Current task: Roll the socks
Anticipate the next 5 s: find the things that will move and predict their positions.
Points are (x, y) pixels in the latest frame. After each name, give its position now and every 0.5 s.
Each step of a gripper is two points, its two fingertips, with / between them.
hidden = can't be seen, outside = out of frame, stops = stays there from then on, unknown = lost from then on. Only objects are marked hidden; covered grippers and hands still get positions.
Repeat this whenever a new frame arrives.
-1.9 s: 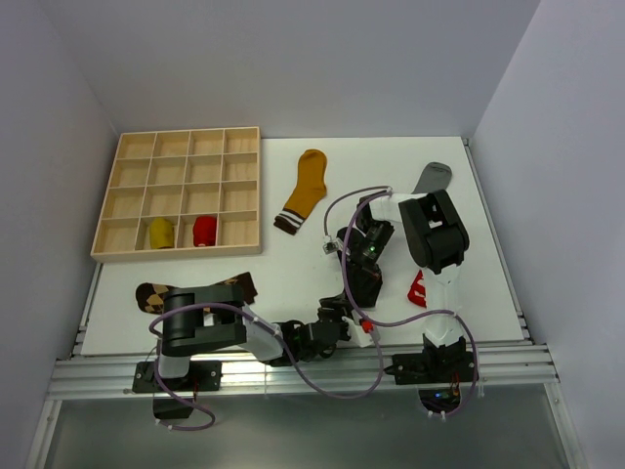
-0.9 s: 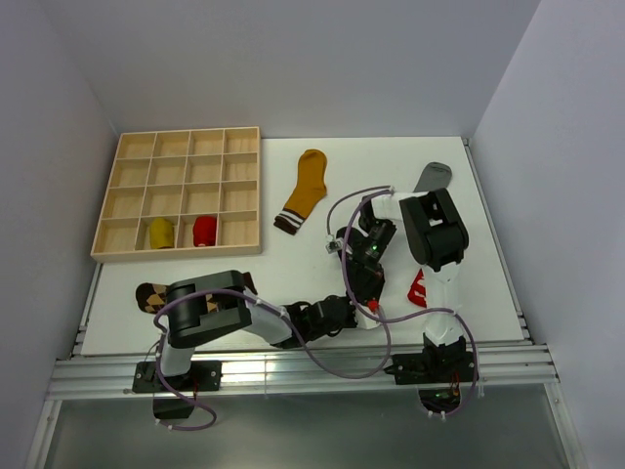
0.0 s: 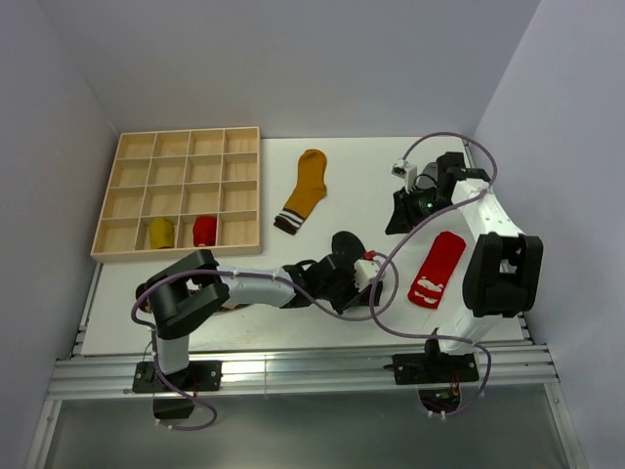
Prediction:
robot's left gripper: (357, 302)/(357, 302) (356, 289)/(356, 290) (355, 284)/(355, 284) (355, 283)/(355, 283) (354, 284)/(354, 284) (353, 284)/(353, 284) (350, 284)/(353, 283) (341, 278)/(346, 275) (321, 254)/(325, 254) (353, 278)/(360, 287) (358, 277)/(363, 287)
robot's right gripper: (386, 232)/(389, 229) (392, 241)/(397, 237) (389, 267)/(393, 254) (377, 296)/(377, 279) (370, 284)/(370, 268) (367, 288)/(365, 275) (363, 279)/(363, 277) (365, 288)/(365, 286) (370, 276)/(369, 275) (371, 280)/(371, 280) (371, 280)/(371, 280)

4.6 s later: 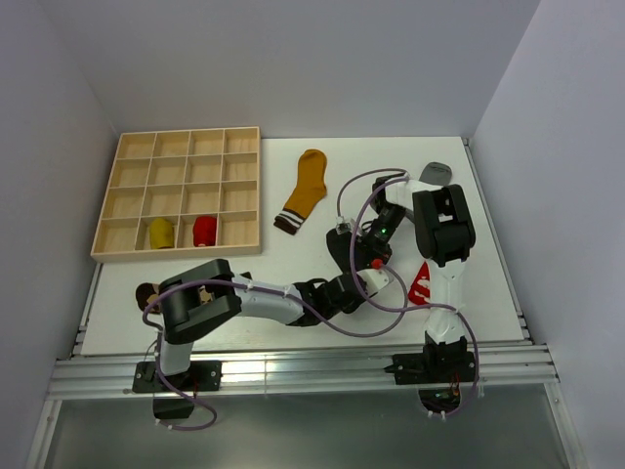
robot's left gripper: (354, 280)/(360, 289) (359, 277)/(364, 287) (363, 285)/(366, 294) (364, 286)/(364, 286) (365, 285)/(365, 285) (363, 286)/(363, 286) (358, 279)/(365, 290) (360, 267)/(367, 280) (369, 272)/(373, 283) (370, 273)/(370, 273) (372, 276)/(372, 277)
robot's right gripper: (371, 280)/(371, 280) (371, 280)/(372, 280) (372, 281)/(372, 280) (372, 281)/(372, 280) (372, 267)/(373, 265) (377, 261)/(377, 261) (379, 268)/(380, 268) stops

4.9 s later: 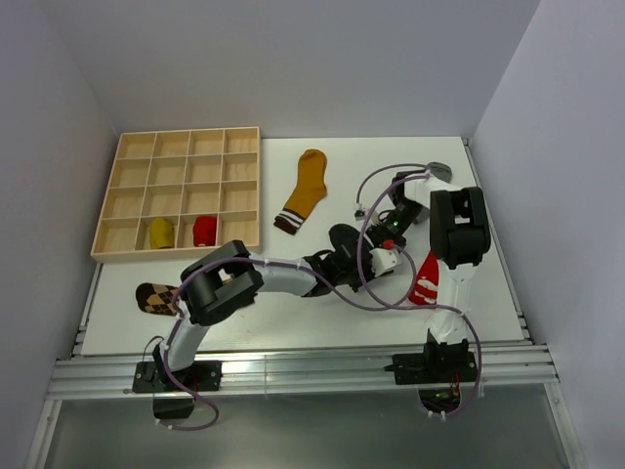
black sock: (357, 255) (359, 275) (357, 288) (352, 288) (352, 288) (351, 286) (350, 283) (350, 278) stops
robot's left gripper: (372, 275)/(372, 276) (364, 297)/(364, 298) (353, 306)/(353, 306) (348, 304)/(348, 304) (348, 303)/(348, 303) (347, 302)/(347, 302) (345, 300)/(346, 300) (333, 280)/(336, 279) (335, 264)/(337, 264) (336, 259)/(337, 259) (325, 250)/(330, 250)
robot's right gripper: (380, 271)/(382, 270) (385, 241)/(388, 238) (391, 268)/(395, 257) (376, 311)/(374, 293) (370, 320)/(365, 301) (362, 307)/(359, 296) (362, 302)/(361, 300) (365, 304)/(365, 302) (361, 304)/(360, 302) (367, 303)/(366, 301) (368, 299)/(368, 298)

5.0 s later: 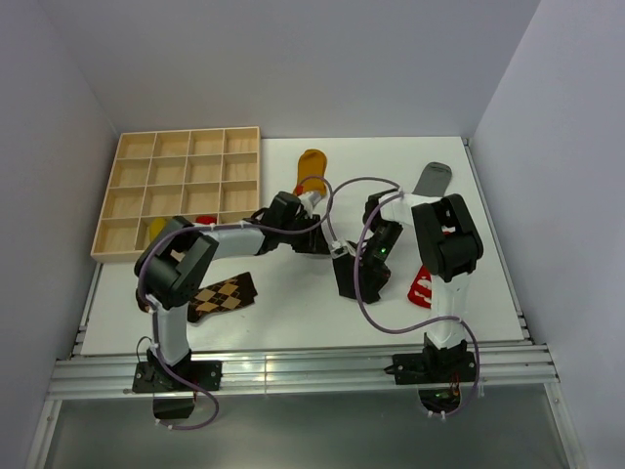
robot's left gripper: (325, 251)/(330, 252) (339, 273)/(346, 279) (354, 291)/(359, 302) (356, 294)/(359, 305) (359, 294)/(359, 294) (363, 297)/(363, 297) (363, 296)/(363, 296) (362, 287)/(362, 287) stops
robot's right gripper: (368, 299)/(368, 298) (368, 298)/(367, 297) (367, 298)/(367, 297) (367, 297)/(367, 296) (368, 296)/(368, 295) (370, 276)/(370, 272) (395, 248)/(397, 243) (394, 273)/(397, 261) (378, 297)/(378, 277) (372, 297)/(369, 277) (368, 287)/(367, 282)

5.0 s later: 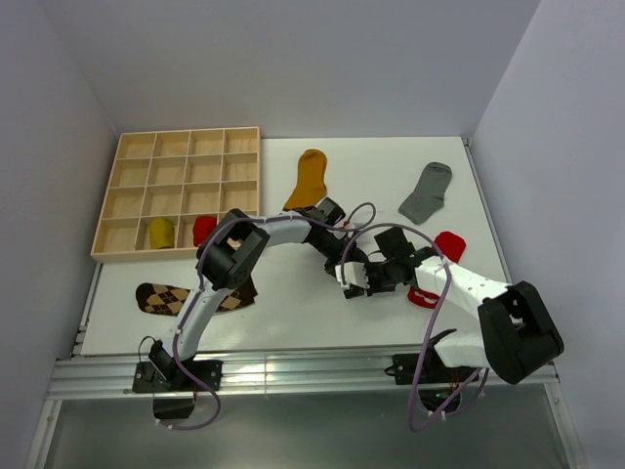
robot's left gripper: (359, 287)/(359, 287) (346, 274)/(350, 272) (308, 246)/(314, 245) (335, 277)/(343, 285) (348, 286)/(357, 303) (354, 290)/(359, 304) (359, 294)/(359, 296) (361, 295)/(362, 297) (363, 288)/(364, 289) (351, 280)/(352, 280) (355, 277)/(356, 277)
robot's right gripper: (368, 286)/(367, 283) (364, 286)/(363, 283) (363, 290)/(362, 288) (364, 291)/(364, 289) (365, 294)/(366, 293) (365, 294)/(366, 293) (366, 293)/(367, 291) (362, 257)/(364, 253) (387, 250)/(391, 243) (384, 276)/(385, 257) (377, 284)/(375, 263)

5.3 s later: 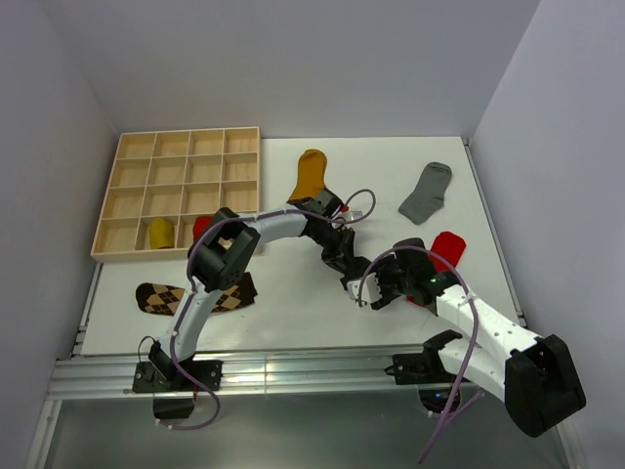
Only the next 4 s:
robot's left gripper: (355, 277)/(356, 277) (356, 278)/(357, 278) (359, 281)/(360, 281) (353, 279)/(358, 276) (322, 245)/(327, 242) (298, 235)/(309, 236) (339, 272)/(351, 286) (348, 280)/(356, 299) (348, 277)/(353, 296)
robot's right gripper: (375, 285)/(370, 266) (370, 282)/(364, 264) (369, 276)/(368, 272) (368, 277)/(368, 276) (362, 279)/(361, 278) stops

